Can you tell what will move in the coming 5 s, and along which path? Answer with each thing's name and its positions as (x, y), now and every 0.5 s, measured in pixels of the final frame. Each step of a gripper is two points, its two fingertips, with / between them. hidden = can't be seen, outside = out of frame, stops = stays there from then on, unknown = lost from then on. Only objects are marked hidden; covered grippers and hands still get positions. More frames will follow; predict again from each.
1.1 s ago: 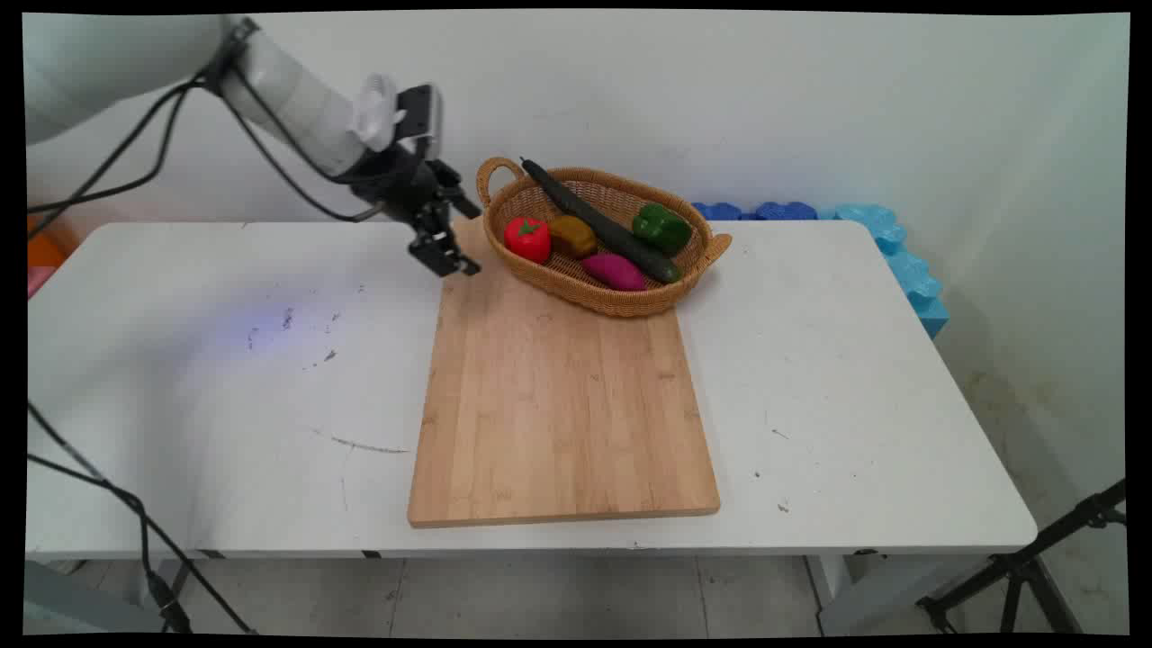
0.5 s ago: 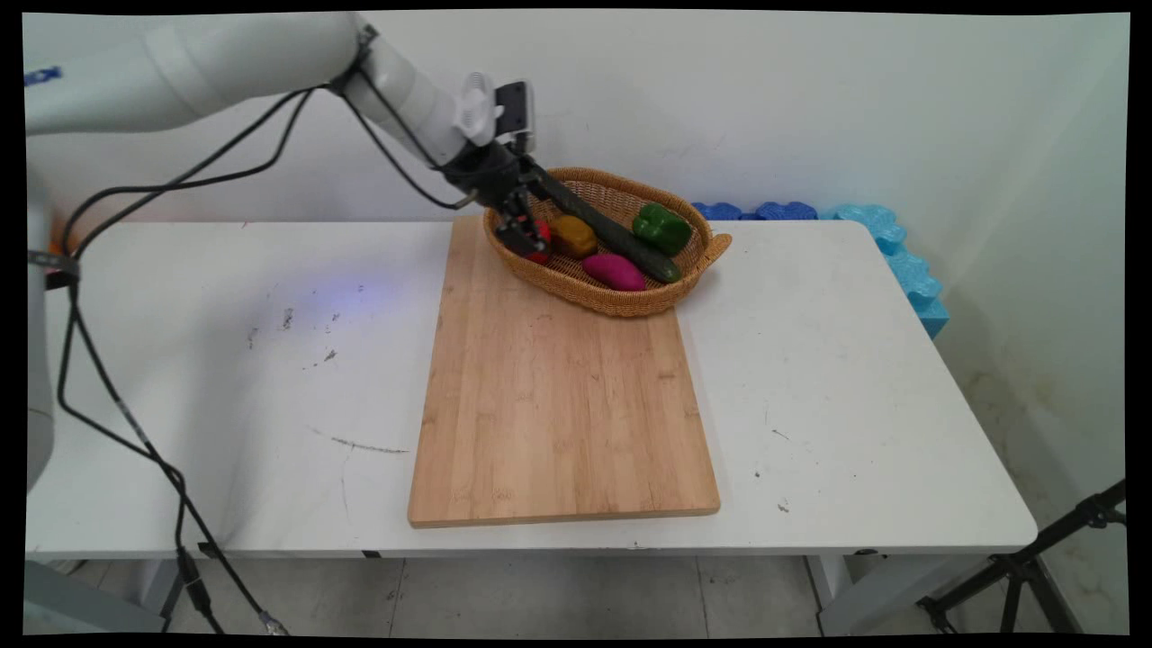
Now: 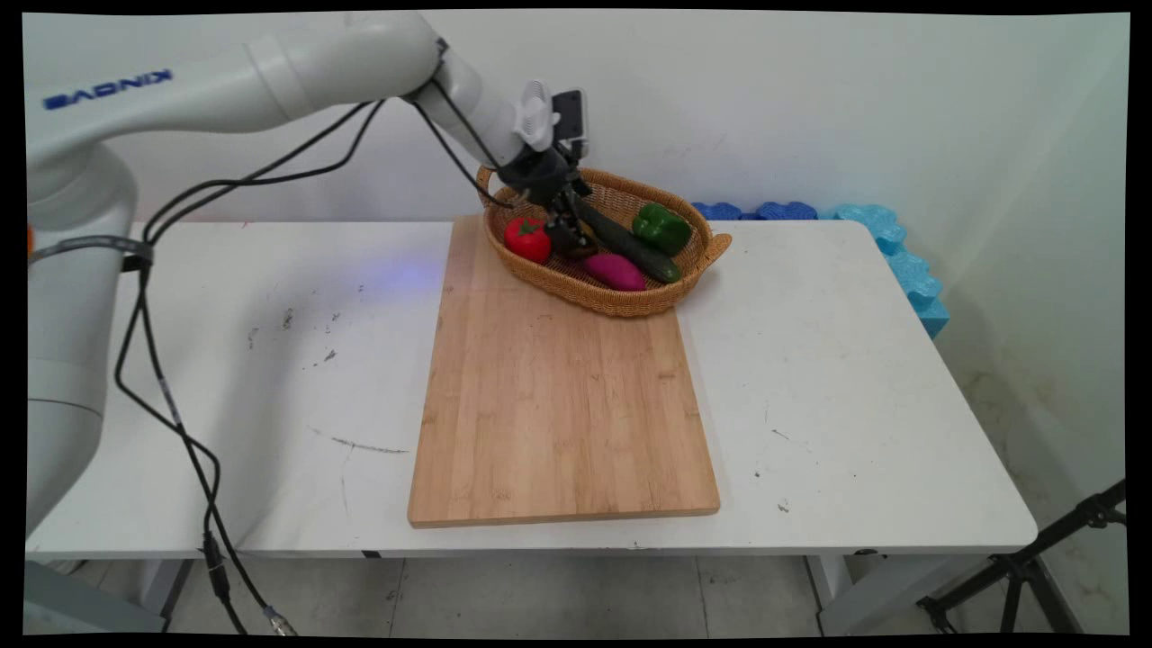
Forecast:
long dark green cucumber: (601, 223) (601, 223) (602, 224) (603, 222) (598, 218) (587, 210) (573, 202) (560, 204) (539, 235) (514, 281) (507, 315)
black robot gripper: (587, 254)/(590, 202) (595, 255)/(609, 203) (599, 260)/(613, 213) (600, 262)/(612, 222) (599, 261)/(609, 225) (591, 254)/(601, 218) (580, 245)/(591, 209) (574, 252)/(584, 213) (560, 284)/(568, 245) (542, 326)/(548, 288) (538, 357)/(544, 321)

